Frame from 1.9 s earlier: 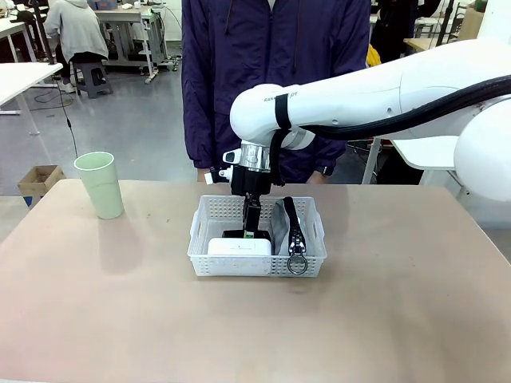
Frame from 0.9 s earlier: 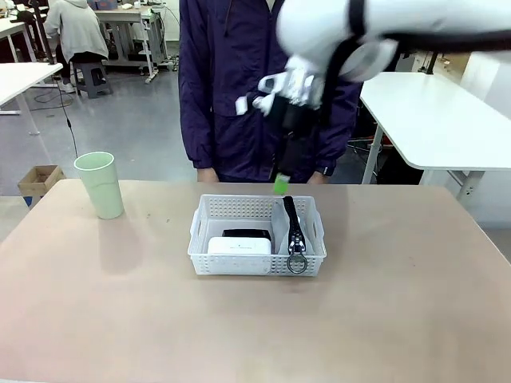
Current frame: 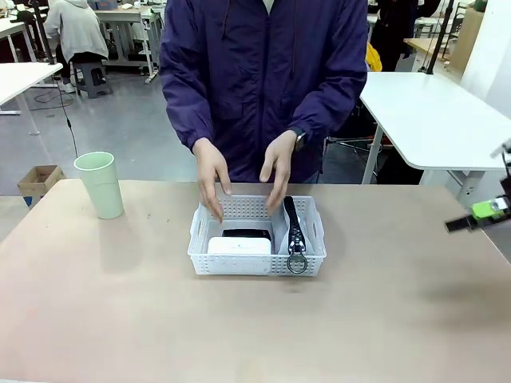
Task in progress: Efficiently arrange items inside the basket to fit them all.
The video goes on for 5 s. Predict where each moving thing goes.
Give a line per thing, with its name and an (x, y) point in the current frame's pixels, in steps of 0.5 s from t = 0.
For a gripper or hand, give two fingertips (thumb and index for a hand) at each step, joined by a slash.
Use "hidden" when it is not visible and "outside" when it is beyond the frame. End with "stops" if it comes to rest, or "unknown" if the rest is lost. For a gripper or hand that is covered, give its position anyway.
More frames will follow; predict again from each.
hand on the left: (229, 193)/(221, 219) (237, 209)/(218, 235) (227, 204)/(212, 225) (216, 199)/(205, 215) (206, 194)/(199, 204) (194, 198)/(187, 208) (190, 200)/(183, 210) (192, 199)/(186, 209) (205, 197)/(198, 208) (219, 195)/(212, 206) (223, 193)/(216, 204)
hand on the right: (263, 180)/(268, 208) (260, 204)/(267, 235) (269, 199)/(275, 224) (277, 195)/(282, 213) (286, 190)/(290, 202) (286, 189)/(290, 201) (287, 191)/(291, 202) (290, 193)/(294, 203) (300, 192)/(304, 203) (311, 192)/(315, 203) (314, 193)/(318, 203)
robot's left gripper: outside outside outside outside outside outside (42, 186)/(38, 170) (52, 188)/(51, 177) (52, 191)/(47, 177) (67, 218)/(62, 199) (91, 221)/(84, 205)
robot's right gripper: (447, 226)/(471, 210) (443, 240)/(461, 206) (446, 243)/(466, 210) stops

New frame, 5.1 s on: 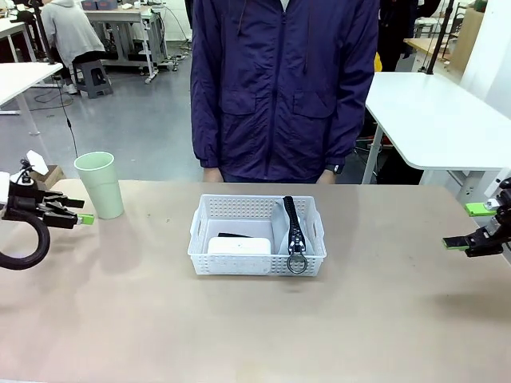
light green cup: (101, 184) (101, 184) (104, 184) (108, 185) (110, 184) (112, 184) (112, 184) (110, 184) (93, 190) (72, 198) (105, 192)
robot's left gripper: (92, 221)/(85, 205) (99, 216)/(91, 200) (108, 215)/(101, 198) (116, 212)/(107, 194) (125, 204)/(117, 188) (128, 192)/(118, 176) (129, 184)/(126, 179) (127, 187)/(121, 177) (114, 183)/(107, 171) (75, 209)/(78, 204) (114, 203)/(118, 182)

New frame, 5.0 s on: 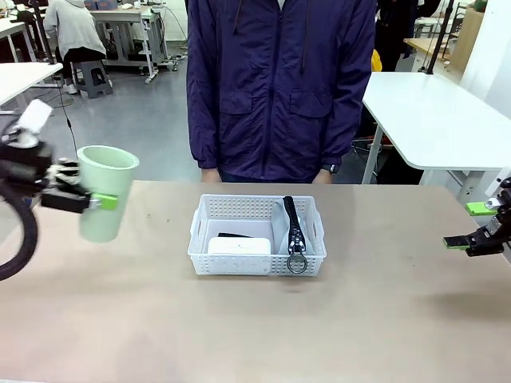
light green cup: (105, 192) (200, 205) (236, 211) (240, 199) (242, 197) (244, 197) (243, 201) (241, 209) (239, 215) (238, 220) (238, 224)
robot's left gripper: (114, 203)/(118, 182) (220, 219)/(222, 189) (243, 232)/(249, 201) (244, 217)/(247, 187) (245, 221)/(249, 191) (250, 220)/(254, 194) (251, 222)/(252, 200) (246, 236)/(247, 215) (248, 235)/(248, 214) (245, 238)/(246, 217) (244, 238)/(245, 216)

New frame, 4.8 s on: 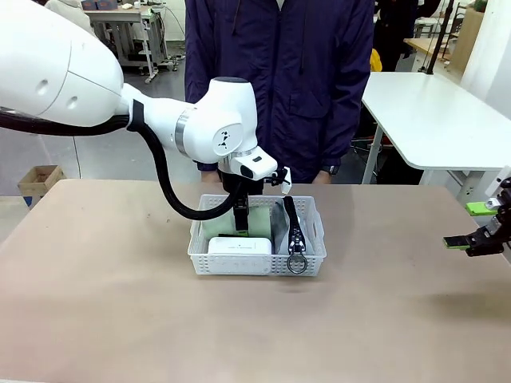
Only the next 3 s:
robot's left gripper: (244, 238)/(245, 216) (246, 237)/(247, 215) (251, 204)/(252, 182) (170, 158)/(170, 143) (50, 180)/(63, 179) (41, 195)/(61, 204) (32, 189)/(52, 197)

